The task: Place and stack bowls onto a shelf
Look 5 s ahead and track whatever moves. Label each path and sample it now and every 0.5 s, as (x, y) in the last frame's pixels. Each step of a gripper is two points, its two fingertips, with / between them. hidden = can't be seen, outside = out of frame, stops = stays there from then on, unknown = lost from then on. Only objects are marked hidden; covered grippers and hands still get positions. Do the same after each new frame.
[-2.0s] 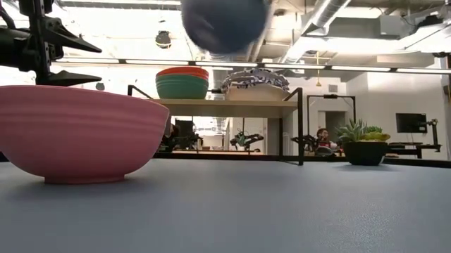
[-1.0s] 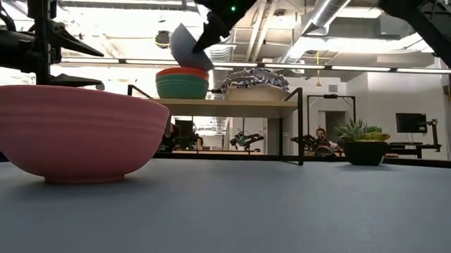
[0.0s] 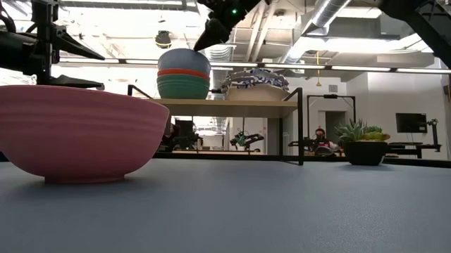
blue bowl: (184, 65) (184, 65) (183, 71) (183, 74) stops
pink bowl: (79, 132) (79, 132) (79, 132) (79, 132) (79, 132) (79, 132) (79, 132) (87, 124) (84, 119) (82, 114) (156, 25)
right gripper: (193, 49)/(195, 51) (185, 40)/(198, 41) (179, 38)/(201, 39) (179, 28)/(188, 31) (160, 37)/(170, 41) (155, 75)/(170, 83) (147, 83)/(176, 98) (151, 127)/(171, 148) (144, 121)/(155, 138) (137, 115)/(140, 129) (181, 29)/(183, 34)

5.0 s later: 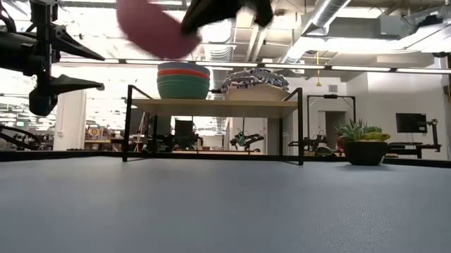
pink bowl: (156, 25) (195, 9) (190, 47) (187, 59) (184, 65) stops
right gripper: (181, 29)/(183, 34) (195, 8)/(197, 11) (195, 45)/(196, 48) (193, 47)/(195, 50) (193, 31)/(195, 34) outside outside outside (366, 18)/(379, 4) (365, 29)/(378, 15) (364, 46)/(375, 33)

